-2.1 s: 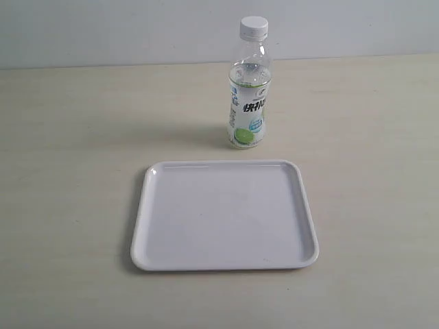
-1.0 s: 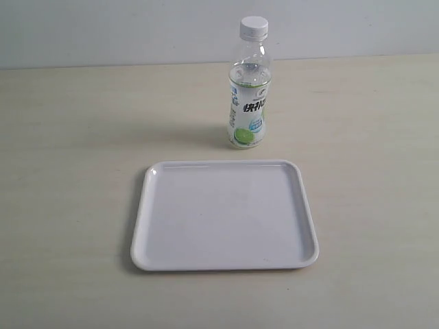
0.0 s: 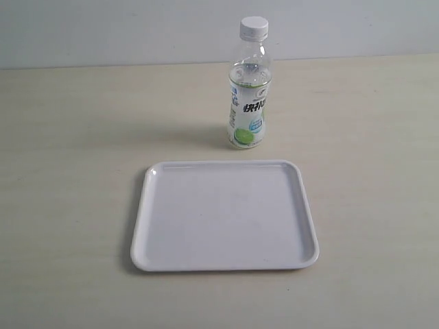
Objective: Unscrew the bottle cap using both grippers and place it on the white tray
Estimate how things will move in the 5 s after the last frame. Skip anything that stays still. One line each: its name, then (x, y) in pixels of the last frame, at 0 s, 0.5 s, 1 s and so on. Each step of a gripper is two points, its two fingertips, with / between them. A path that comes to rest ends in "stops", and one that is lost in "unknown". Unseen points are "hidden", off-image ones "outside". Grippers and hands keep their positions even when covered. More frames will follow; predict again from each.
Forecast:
robot's right gripper: outside outside outside outside outside outside (378, 103)/(379, 103) (273, 141)/(299, 124) (289, 138)/(319, 126) (291, 151)/(321, 141) (322, 135)/(359, 133)

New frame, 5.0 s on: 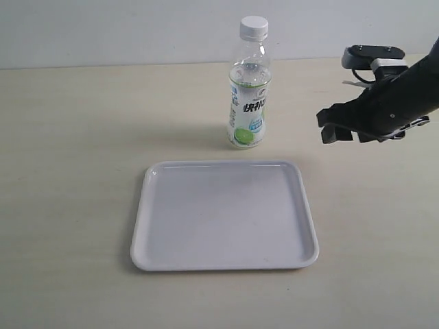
robot's right gripper: (322, 135)/(359, 133) (338, 134)/(374, 126) (324, 107)/(361, 101) (305, 133)/(347, 115) (259, 140)/(292, 112) (257, 118)/(292, 96) (250, 117)/(283, 95) (243, 116)/(274, 94) (238, 110)/(269, 88) (233, 109)/(262, 87) (230, 116)/(259, 95)

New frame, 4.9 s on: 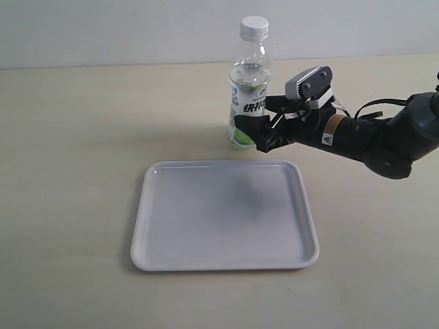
white bottle cap: (254, 27) (252, 28) (251, 29) (251, 28) (253, 27) (251, 29) (250, 30) (250, 30) (249, 29) (246, 31) (242, 34)
robot's left gripper: outside outside outside outside outside outside outside outside outside (90, 17)/(90, 17) (175, 6)/(175, 7)
robot's right gripper: (230, 114)/(259, 92) (228, 106)/(257, 85) (214, 110)/(243, 87) (219, 112)/(247, 92) (222, 110)/(245, 94) (222, 113)/(245, 96) (222, 114)/(245, 96) (222, 114)/(245, 97) (226, 111)/(249, 94) (224, 122)/(245, 100) (224, 123)/(244, 99)

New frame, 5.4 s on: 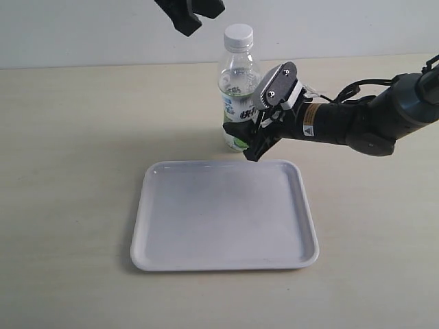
robot's left gripper: (216, 1)/(221, 13) (216, 3)/(230, 41) (233, 22)/(241, 64) (227, 22)/(236, 64) (228, 29)/(235, 58) (228, 28)/(235, 57) (228, 18)/(238, 56) (229, 30)/(238, 66) (229, 30)/(238, 67) (229, 30)/(236, 59) (226, 32)/(238, 57)

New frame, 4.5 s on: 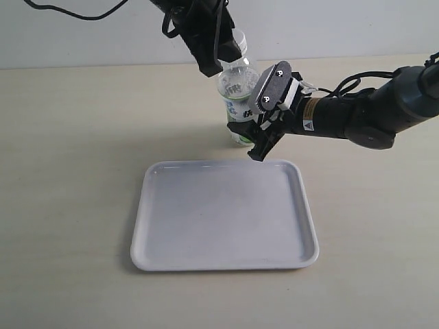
robot's left gripper: (229, 30)/(236, 59) (226, 32)/(238, 57) (219, 40)/(244, 51) (214, 40)/(247, 53) (213, 19)/(228, 68) (237, 7)/(236, 65) (239, 21)/(237, 63) (230, 24)/(241, 65) (236, 18)/(244, 61) (235, 20)/(252, 58) (232, 33)/(247, 70)

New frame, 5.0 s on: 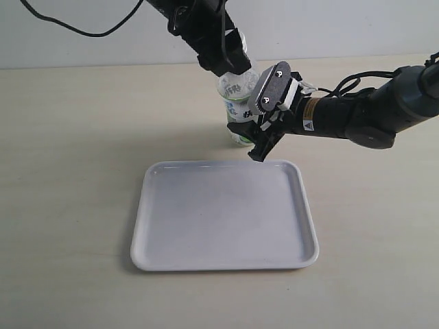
robot's left gripper: (232, 33)/(247, 70) (227, 34)/(243, 69) (227, 33)/(243, 69) (228, 35)/(238, 60) (228, 34)/(240, 58) (223, 38)/(245, 53) (221, 44)/(249, 48) (222, 46)/(251, 46) (211, 40)/(248, 44) (201, 18)/(255, 33) outside/(226, 56)

